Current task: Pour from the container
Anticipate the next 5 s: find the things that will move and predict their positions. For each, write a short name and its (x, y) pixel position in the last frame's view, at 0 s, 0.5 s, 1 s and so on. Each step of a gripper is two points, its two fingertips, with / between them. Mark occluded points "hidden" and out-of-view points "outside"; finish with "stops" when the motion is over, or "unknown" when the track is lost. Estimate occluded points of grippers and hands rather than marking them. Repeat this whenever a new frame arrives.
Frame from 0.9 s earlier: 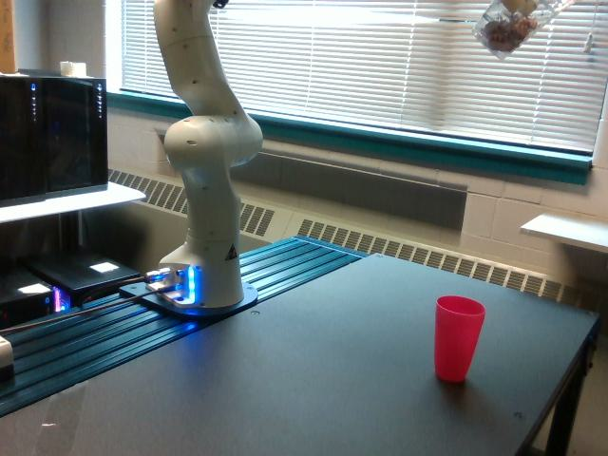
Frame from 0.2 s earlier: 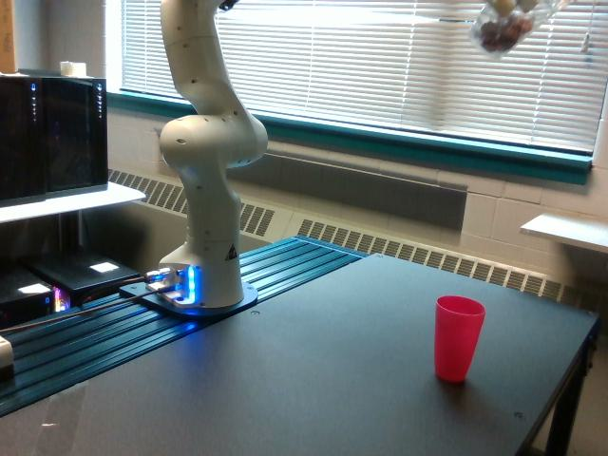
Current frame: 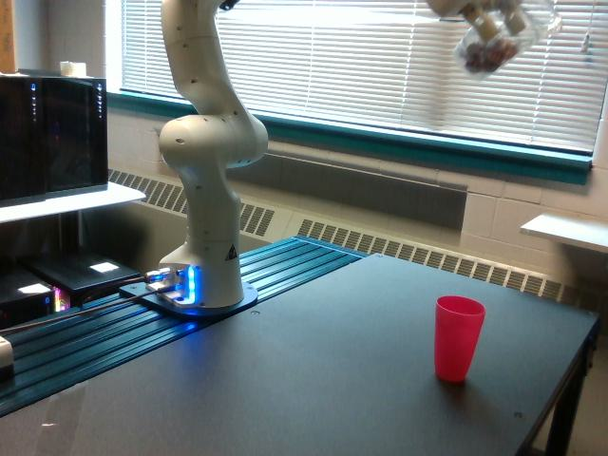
clear plastic cup: (506, 34) (496, 55) (492, 86) (494, 99) (496, 112) (498, 125) (486, 147) (474, 168) (463, 184) (454, 199) (449, 210)
wrapped candy: (505, 50) (493, 73) (487, 106) (488, 118) (488, 130) (488, 142) (482, 162) (475, 182) (464, 200) (454, 217) (444, 233)
wrapped candy: (490, 62) (478, 84) (472, 115) (474, 125) (476, 135) (478, 145) (471, 162) (464, 179) (453, 195) (443, 210) (440, 220)
wrapped candy: (496, 53) (484, 74) (480, 106) (481, 118) (483, 129) (485, 141) (479, 156) (474, 172) (466, 187) (460, 203) (458, 214)
wrapped candy: (475, 53) (463, 74) (459, 107) (463, 118) (466, 128) (470, 139) (466, 151) (461, 165) (452, 180) (446, 193) (445, 201)
wrapped candy: (478, 63) (465, 84) (462, 114) (466, 124) (470, 134) (474, 143) (472, 155) (468, 166) (461, 180) (457, 193) (458, 203)
white robot gripper: (489, 36)/(518, 30) (475, 60)/(508, 53) (468, 97)/(506, 85) (471, 109)/(509, 98) (473, 122)/(511, 112) (475, 134)/(514, 126) (462, 152)/(503, 146) (449, 170)/(493, 165) (440, 183)/(484, 181) (432, 196)/(477, 196) (429, 205)/(474, 208)

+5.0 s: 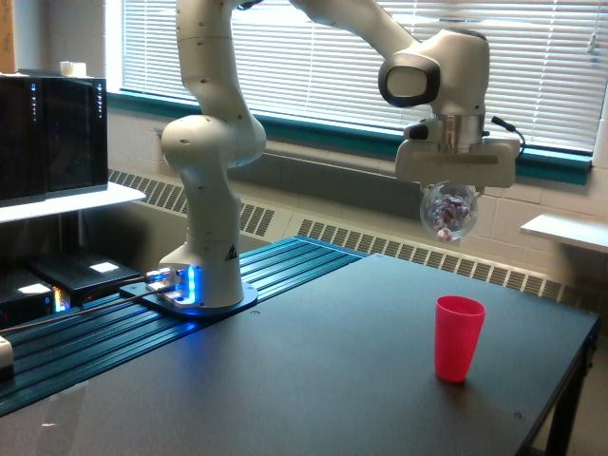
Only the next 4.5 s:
clear plastic cup: (449, 211) (445, 218) (455, 217) (482, 205) (482, 207) (479, 209) (475, 211) (473, 217) (476, 214) (481, 206)
wrapped candy: (444, 234) (337, 303) (275, 339) (269, 338) stops
wrapped candy: (440, 220) (439, 227) (451, 225) (477, 215) (477, 217) (473, 221) (442, 239) (348, 279) (298, 300) (298, 300)
wrapped candy: (458, 215) (454, 222) (464, 221) (491, 213) (491, 215) (488, 218) (458, 238) (356, 304) (299, 338) (295, 336)
wrapped candy: (446, 201) (447, 209) (459, 210) (479, 204) (479, 205) (476, 207) (459, 230) (400, 307) (350, 354) (328, 360)
wrapped candy: (458, 203) (458, 212) (469, 212) (493, 202) (494, 203) (491, 206) (478, 230) (442, 308) (423, 350) (423, 350)
white robot gripper: (429, 205)/(474, 209) (426, 211)/(471, 217) (436, 210)/(480, 216) (462, 202)/(506, 203) (462, 203)/(507, 203) (459, 204)/(504, 205) (457, 204)/(501, 205) (455, 208)/(499, 213) (457, 206)/(501, 211) (461, 199)/(505, 203)

